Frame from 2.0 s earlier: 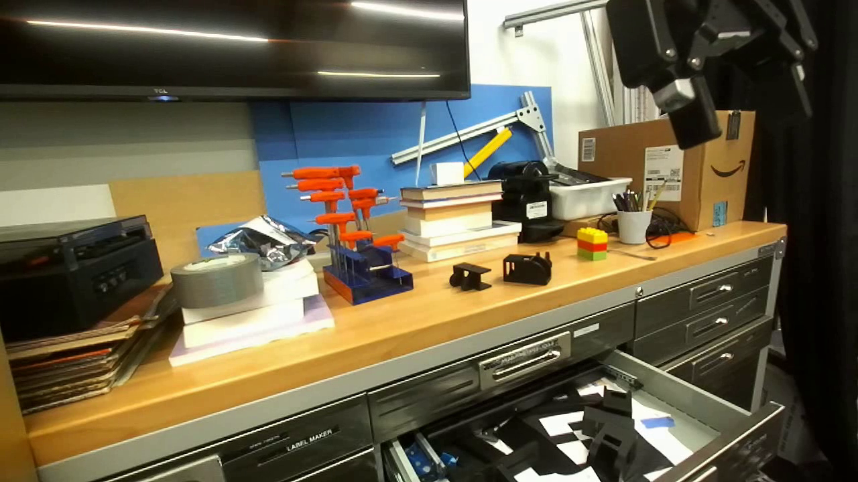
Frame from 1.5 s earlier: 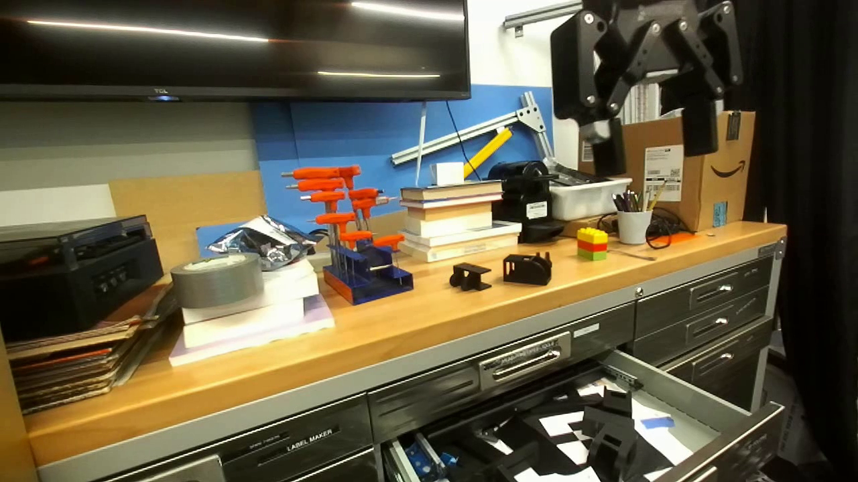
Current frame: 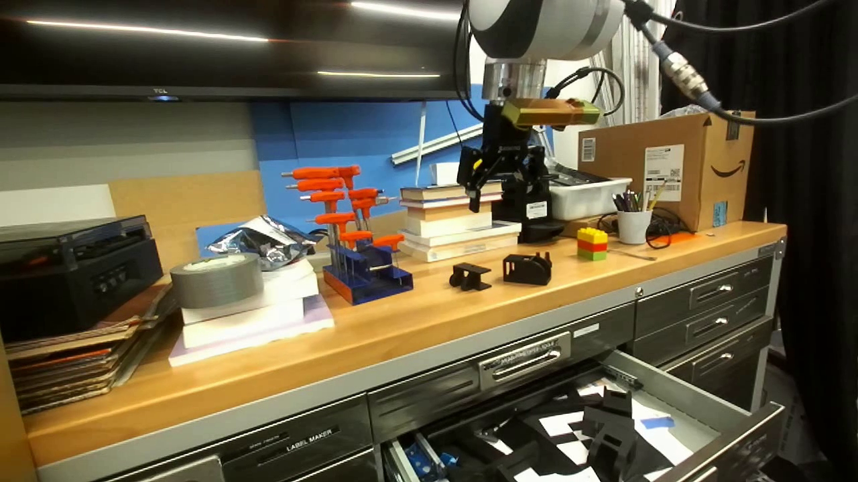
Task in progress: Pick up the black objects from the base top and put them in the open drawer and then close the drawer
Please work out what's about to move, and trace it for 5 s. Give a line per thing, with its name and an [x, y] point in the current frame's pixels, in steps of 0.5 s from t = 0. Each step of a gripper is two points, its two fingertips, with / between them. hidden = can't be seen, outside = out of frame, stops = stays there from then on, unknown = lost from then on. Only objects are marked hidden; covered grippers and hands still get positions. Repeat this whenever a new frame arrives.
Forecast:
black angle bracket: [469, 276] [469, 276] [469, 276] [469, 276] [464, 276] [464, 276] [464, 276] [464, 276] [464, 276] [467, 276] [490, 272]
gripper: [519, 206]/[477, 211] [505, 231]/[468, 238] [500, 253]/[463, 260] [492, 269]/[455, 274] [486, 267]/[449, 272] [480, 256]/[443, 260] [483, 256]/[448, 263] [485, 272]/[451, 280] [483, 280]/[456, 287] [481, 281]/[465, 284] [499, 274]/[481, 276]

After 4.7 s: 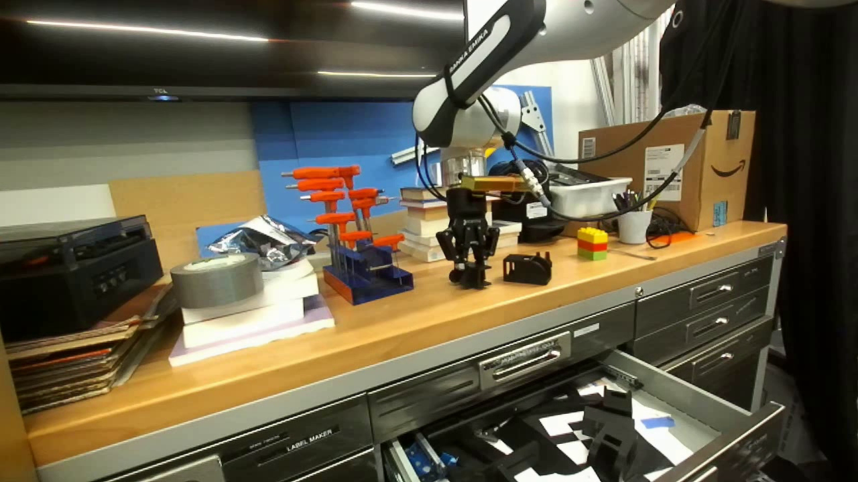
black angle bracket: [469, 276] [501, 271] [558, 303] [569, 355] [570, 393] [569, 428] [558, 447] [552, 457] stops
gripper: [484, 280]/[467, 283] [516, 275]/[497, 277] [576, 306]/[554, 310] [590, 359]/[567, 364] [585, 402]/[563, 407] [581, 425]/[558, 431] [587, 433]/[552, 442] [584, 397]/[535, 406] [577, 307]/[527, 312] [576, 226]/[530, 239] [562, 208]/[527, 225]

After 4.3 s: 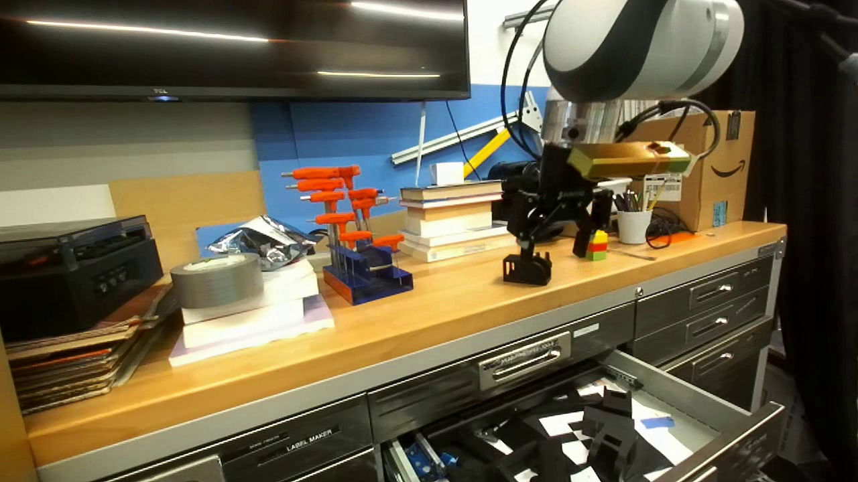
large black slotted mount: [527, 269] [527, 269] [527, 269] [527, 269] [527, 269] [527, 269] [521, 270] [526, 274] [556, 283] [606, 314] [625, 339]
gripper: [577, 255]/[528, 262] [571, 210]/[530, 226] [551, 215]/[524, 232] [549, 244]/[531, 255] [551, 264]/[536, 273] [545, 273]/[532, 281] [542, 277]/[533, 283] [544, 281]/[531, 285] [579, 299]/[557, 298] [632, 336]/[600, 332] [647, 361]/[610, 353]

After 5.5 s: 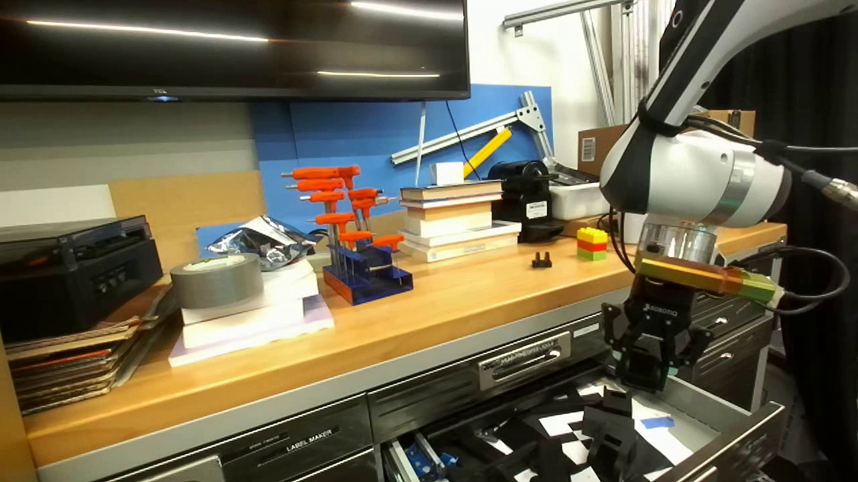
large black slotted mount: [639, 367] [646, 379] [653, 391] [658, 402] [659, 412] [660, 422] stops
gripper: [659, 388]/[620, 377] [672, 402]/[632, 388] [673, 410]/[635, 396] [679, 424]/[641, 409] [684, 424]/[632, 404] [663, 388]/[605, 367] [637, 303]/[580, 289] [591, 229]/[537, 224] [564, 219]/[515, 220] [560, 239]/[516, 242] [564, 254]/[522, 257]

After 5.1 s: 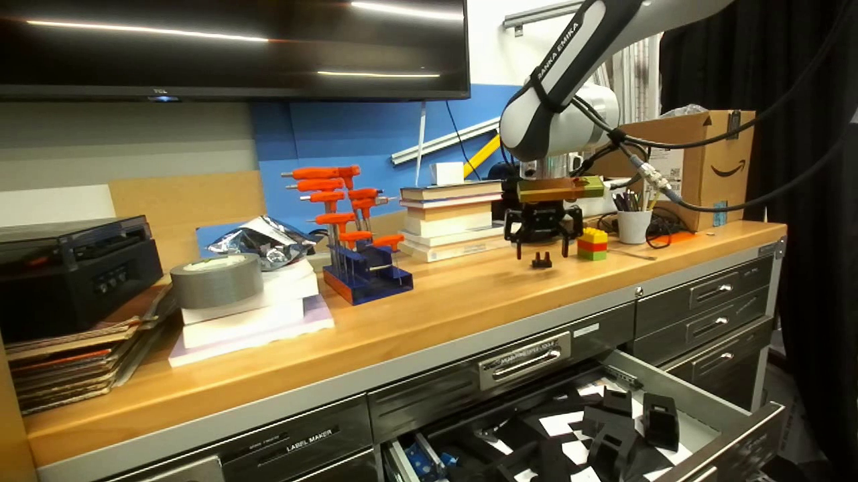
small black pronged part: [542, 260] [542, 260] [542, 260] [542, 260] [546, 261] [566, 270] [597, 302] [609, 348] [578, 388] [565, 405] [559, 410]
gripper: [564, 256]/[522, 259] [563, 256]/[521, 258] [562, 255]/[524, 257] [554, 262]/[535, 263] [555, 262]/[538, 263] [576, 268]/[556, 268] [616, 304]/[591, 303] [625, 354]/[598, 354] [593, 392]/[567, 390] [578, 415]/[554, 411] [570, 418]/[547, 413]

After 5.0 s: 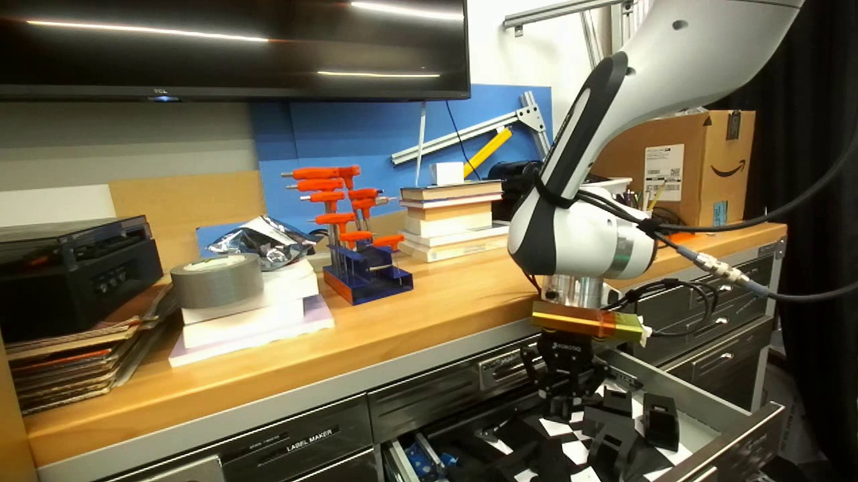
small black pronged part: [559, 410] [568, 442] [568, 442] [568, 442] [568, 442] [568, 442] [568, 442] [568, 442] hidden hidden hidden
dark metal drawer: [590, 434] [590, 434] [590, 434] [590, 434] [590, 434] [590, 434] [590, 434] [582, 434] [558, 434] [534, 434] [520, 434]
gripper: [570, 418]/[547, 413] [584, 416]/[538, 407] [616, 418]/[554, 399] [663, 447]/[595, 416] [679, 460]/[613, 423] outside/[659, 452] outside/[655, 456] outside/[638, 464] outside/[605, 447] [618, 462]/[571, 424] [600, 448]/[554, 409]

